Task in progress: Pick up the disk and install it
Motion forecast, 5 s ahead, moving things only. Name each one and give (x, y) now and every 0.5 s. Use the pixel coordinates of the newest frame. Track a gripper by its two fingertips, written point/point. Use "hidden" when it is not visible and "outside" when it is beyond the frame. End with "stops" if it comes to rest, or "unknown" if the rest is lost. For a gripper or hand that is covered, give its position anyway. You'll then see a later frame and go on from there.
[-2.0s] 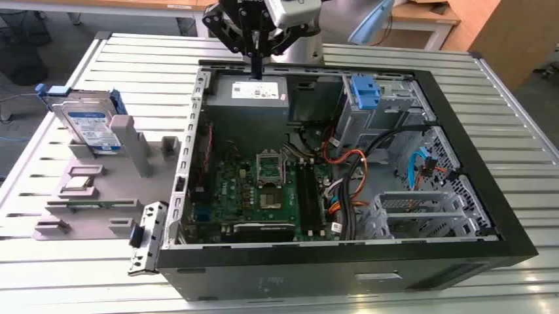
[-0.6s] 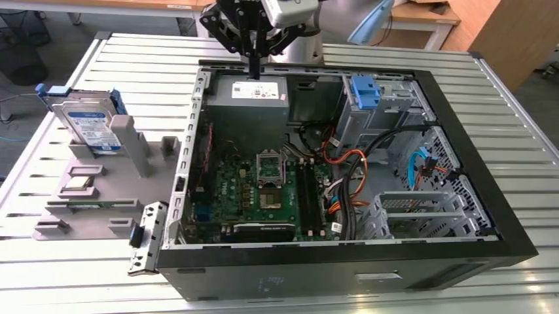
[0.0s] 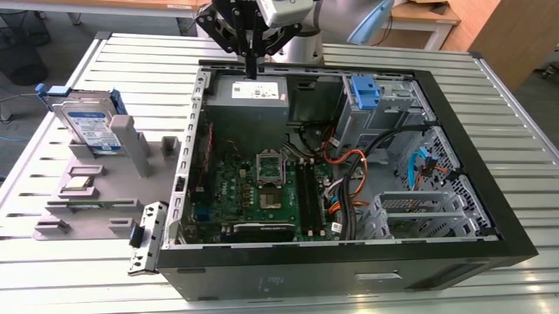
gripper: (253, 76)/(253, 76) (253, 76)/(253, 76) (252, 76)/(252, 76) (249, 76)/(249, 76) (244, 76)/(243, 76) (242, 76)/(242, 76) (241, 76)/(241, 76) (240, 76)/(239, 76) (239, 76)/(239, 76) (237, 75)/(236, 75) (234, 75)/(234, 75)

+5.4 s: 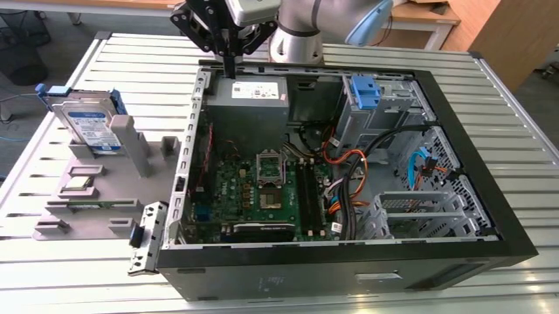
gripper: (233, 75)/(233, 75) (232, 75)/(232, 75) (230, 75)/(230, 75) (230, 75)/(230, 75) (229, 75)/(229, 75) (225, 75)/(225, 75) (222, 75)/(221, 75) (220, 75)/(220, 75) stops

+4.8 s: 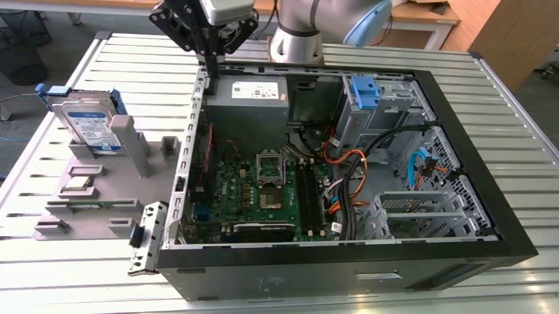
gripper: (216, 75)/(216, 75) (215, 75)/(215, 75) (214, 75)/(213, 75) (212, 75)/(212, 75) (211, 75)/(211, 75) (210, 75)/(210, 75) (209, 75)/(209, 75) (207, 75)/(207, 75) (204, 74)/(204, 74) (201, 74)/(201, 74) (199, 74)/(199, 74)

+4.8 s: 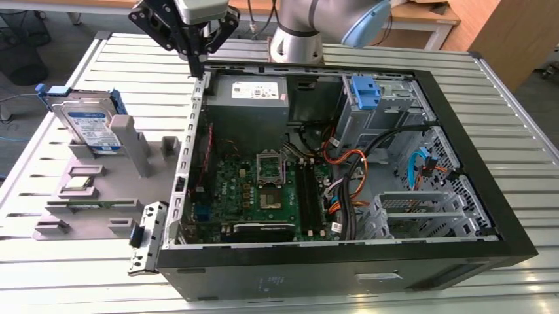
gripper: (200, 74)/(200, 74) (198, 74)/(197, 74) (195, 74)/(195, 74) (193, 74)/(193, 74) (190, 74)/(190, 74) (188, 74)/(188, 74) (186, 74)/(186, 74) (184, 74)/(183, 74) (181, 74)/(181, 74) (179, 74)/(178, 74) (176, 74)/(175, 74)

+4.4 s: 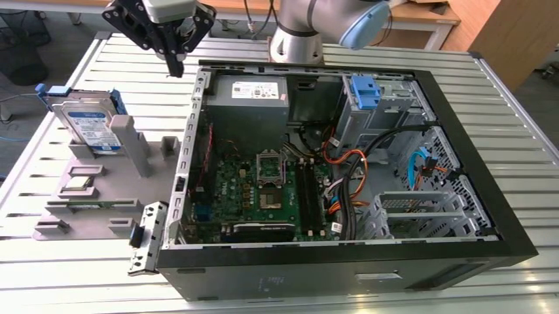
gripper: (179, 74)/(179, 74) (176, 74)/(176, 74) (173, 74)/(173, 74) (170, 73)/(170, 73) (167, 73)/(167, 73) (164, 73)/(164, 73) (160, 73)/(160, 73) (156, 73)/(156, 73) (152, 73)/(151, 73) (147, 73)/(147, 73) (142, 73)/(142, 73)

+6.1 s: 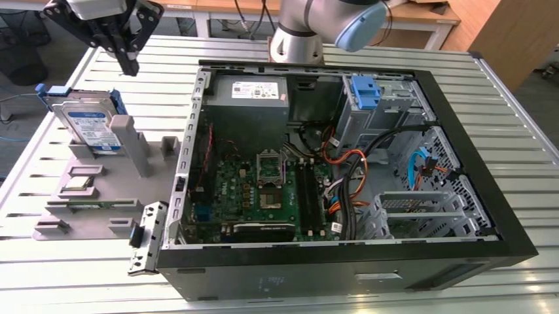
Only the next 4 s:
gripper: (134, 72)/(134, 72) (131, 72)/(130, 72) (127, 72)/(127, 72) (123, 72)/(123, 72) (119, 72)/(119, 72) (112, 72)/(112, 72) (97, 72)/(97, 72) (88, 72)/(88, 72) (83, 73)/(83, 73)

